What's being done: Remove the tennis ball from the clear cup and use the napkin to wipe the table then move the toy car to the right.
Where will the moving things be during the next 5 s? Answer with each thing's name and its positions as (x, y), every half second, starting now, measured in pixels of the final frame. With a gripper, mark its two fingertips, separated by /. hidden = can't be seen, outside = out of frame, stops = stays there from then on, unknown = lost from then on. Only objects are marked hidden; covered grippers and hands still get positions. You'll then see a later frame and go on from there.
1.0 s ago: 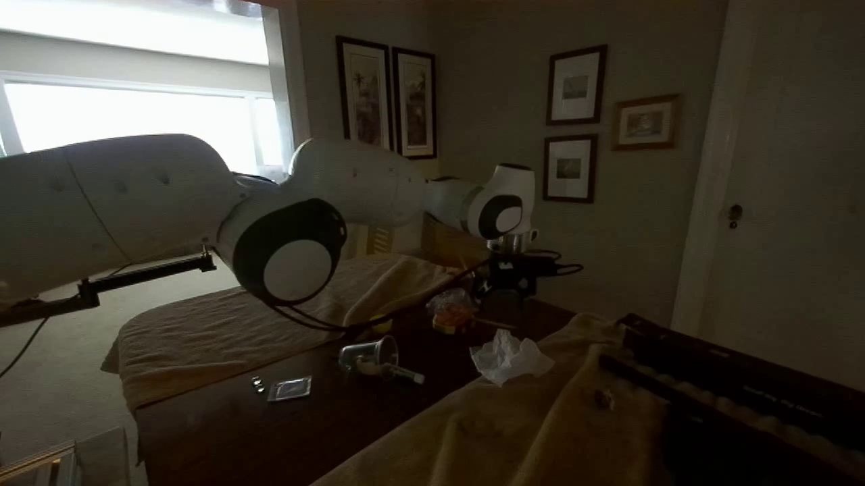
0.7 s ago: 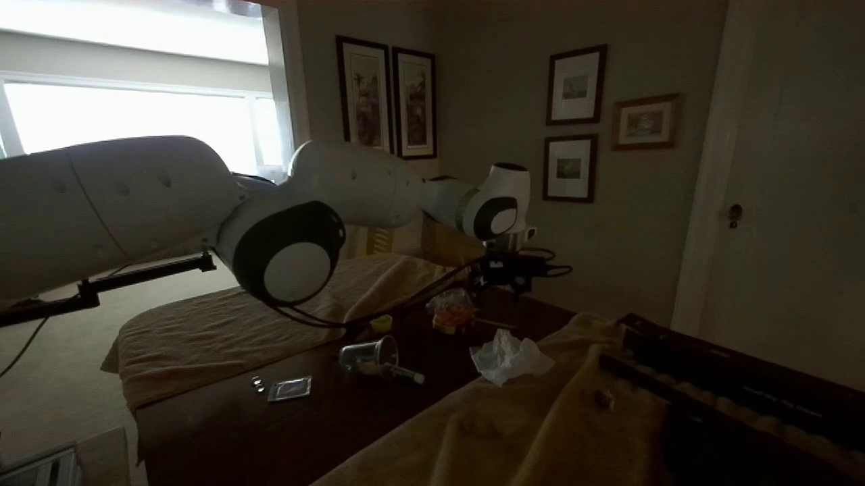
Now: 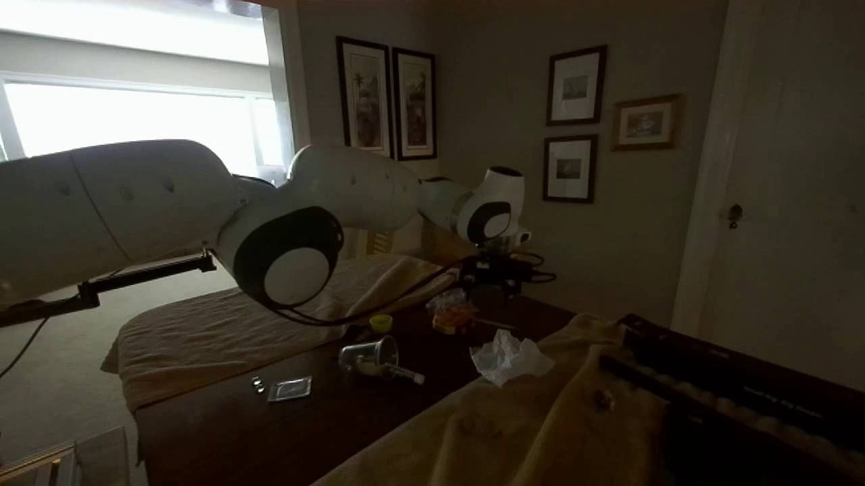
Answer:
gripper: (504, 305)/(470, 301) (499, 312)/(467, 303) (466, 306)/(436, 297) (463, 307)/(434, 299) (475, 310)/(444, 305) (471, 309)/(441, 307) (472, 308)/(442, 306) (471, 309)/(442, 306) (468, 312)/(441, 306) (463, 315)/(442, 308) (461, 315)/(440, 308)

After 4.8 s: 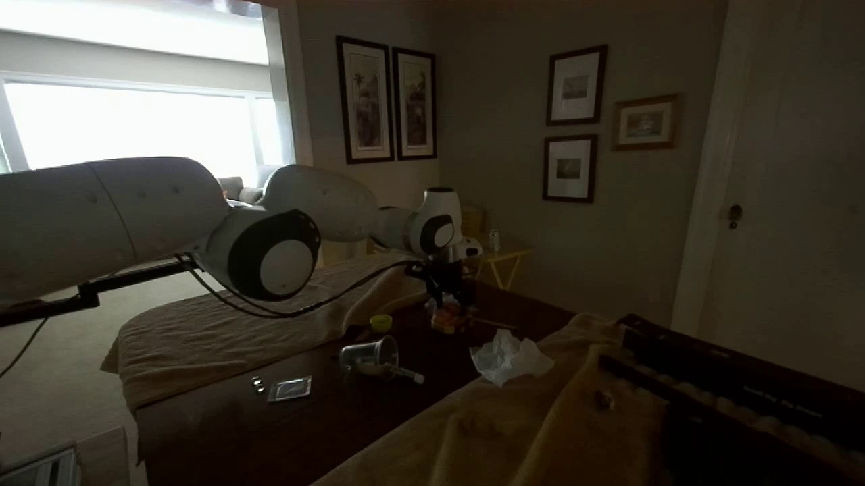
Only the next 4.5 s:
orange and green toy car: (450, 319) (432, 315) (417, 313) (402, 312) (423, 296) (462, 299) (506, 305) (551, 310) (558, 306) (539, 324)
gripper: (463, 315)/(442, 308) (448, 313)/(427, 306) (416, 316)/(394, 307) (413, 317)/(391, 310) (434, 299)/(411, 296) (468, 285)/(446, 284) (502, 295)/(483, 291) (555, 292)/(535, 289) (557, 286)/(538, 283) (543, 308)/(528, 302)

